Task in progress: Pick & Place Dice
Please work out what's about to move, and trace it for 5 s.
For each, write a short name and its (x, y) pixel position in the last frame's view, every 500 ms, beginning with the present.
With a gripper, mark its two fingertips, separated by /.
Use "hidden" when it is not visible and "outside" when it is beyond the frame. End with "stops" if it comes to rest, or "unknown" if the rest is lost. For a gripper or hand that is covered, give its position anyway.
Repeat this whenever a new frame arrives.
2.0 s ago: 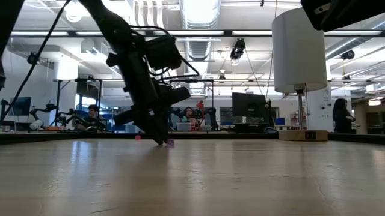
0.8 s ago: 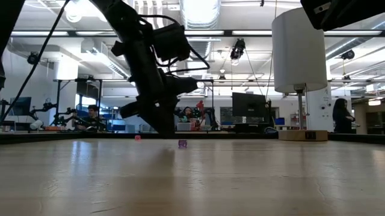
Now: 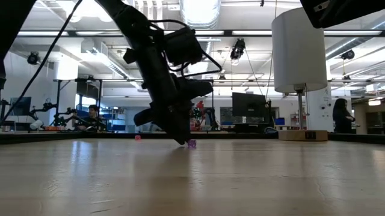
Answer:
purple die: (192, 144) (212, 145) (216, 145) (217, 145) (217, 145) (217, 145) (217, 145) (217, 145) (217, 145) (217, 145) (228, 125)
robot's left gripper: (182, 144)/(187, 143) (203, 145)/(209, 143) (204, 129)/(209, 127) (193, 95)/(197, 93) (184, 52)/(189, 49) (181, 39)/(185, 35) stops
robot's right gripper: (336, 21)/(326, 25) (338, 20)/(324, 25) (336, 21)/(326, 24) (337, 20)/(324, 24) (317, 24)/(301, 31) (271, 80)/(256, 82) (241, 126)/(232, 124) (224, 135)/(219, 132) (216, 147)/(213, 143) (216, 146)/(214, 145) (219, 130)/(218, 129)

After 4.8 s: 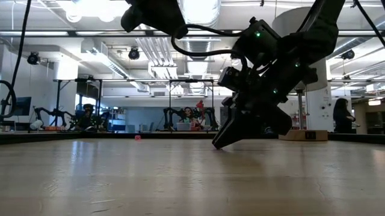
purple die: (217, 145) (245, 94) (355, 61) hidden hidden hidden hidden hidden hidden hidden hidden
robot's left gripper: (182, 37)/(186, 33) (181, 37)/(186, 33) (182, 37)/(186, 33) (182, 37)/(186, 33) (182, 36)/(187, 33) (182, 36)/(187, 33) (175, 44)/(179, 42) (151, 79)/(156, 79) (127, 107)/(132, 107) (123, 118)/(127, 119) (130, 127)/(134, 127)
robot's right gripper: (216, 144)/(215, 143) (242, 96)/(239, 96) (357, 56)/(344, 58) outside outside outside outside outside (304, 21)/(297, 22) (281, 27)/(278, 28) (273, 22)/(271, 23)

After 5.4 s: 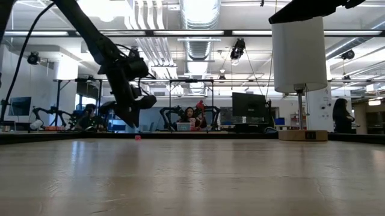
pink die: (138, 138) (138, 138) (139, 138) (150, 138) (152, 138) (152, 138) (153, 138) (155, 138) (157, 138) (165, 139) (176, 139)
robot's left gripper: (133, 128)/(137, 127) (134, 136)/(138, 136) (133, 139)/(137, 138) (145, 137)/(149, 136) (144, 133)/(148, 133) (145, 136)/(149, 135) (148, 134)/(152, 133) (147, 137)/(151, 137) (151, 141)/(155, 141) (159, 141)/(163, 140) (169, 138)/(174, 138)

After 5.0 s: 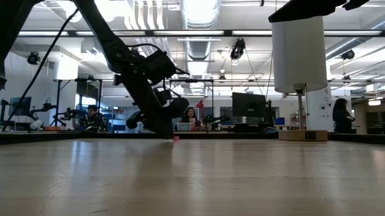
pink die: (176, 139) (176, 139) (176, 139) (176, 139) (177, 139) (180, 140) (188, 140) stops
robot's left gripper: (169, 138)/(174, 138) (176, 127)/(180, 126) (168, 130)/(172, 130) (167, 140)/(171, 140) (172, 141)/(176, 141) (175, 141)/(179, 140) (181, 139)/(185, 138) (186, 134)/(190, 134) (183, 131)/(187, 131) (180, 134)/(184, 134) (177, 138)/(182, 137)

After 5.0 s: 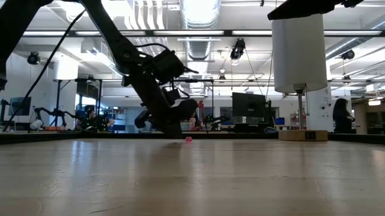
pink die: (189, 140) (189, 140) (193, 140) (201, 140) (203, 140) (203, 140) (203, 140) (203, 140) (201, 140) (199, 140) (197, 140)
robot's left gripper: (177, 138)/(182, 137) (183, 142)/(187, 142) (187, 142)/(192, 142) (196, 141)/(200, 140) (201, 134)/(205, 133) (190, 96)/(194, 94) (177, 61)/(180, 57) (174, 59)/(176, 56) stops
robot's right gripper: (271, 17)/(269, 18) (271, 17)/(269, 17) (271, 17)/(269, 17) (271, 16)/(269, 17) (270, 15)/(269, 16) (268, 24)/(265, 25) (246, 66)/(244, 68) (217, 102)/(216, 103) (206, 118)/(206, 118) (200, 134)/(202, 134) (199, 134)/(200, 134)

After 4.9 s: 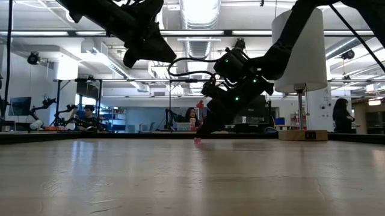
pink die: (197, 140) (197, 140) (196, 140) (196, 140) (194, 140) (194, 140) (194, 140) (192, 140) (193, 138) (201, 120) (220, 84)
robot's right gripper: (196, 135)/(198, 135) (200, 138)/(202, 137) (199, 139)/(200, 138) (197, 138)/(197, 136) (197, 137)/(197, 136) (195, 136)/(195, 134) (194, 139)/(194, 137) (190, 144)/(191, 143) (191, 142)/(191, 142) (196, 123)/(196, 123) (230, 79)/(228, 79)

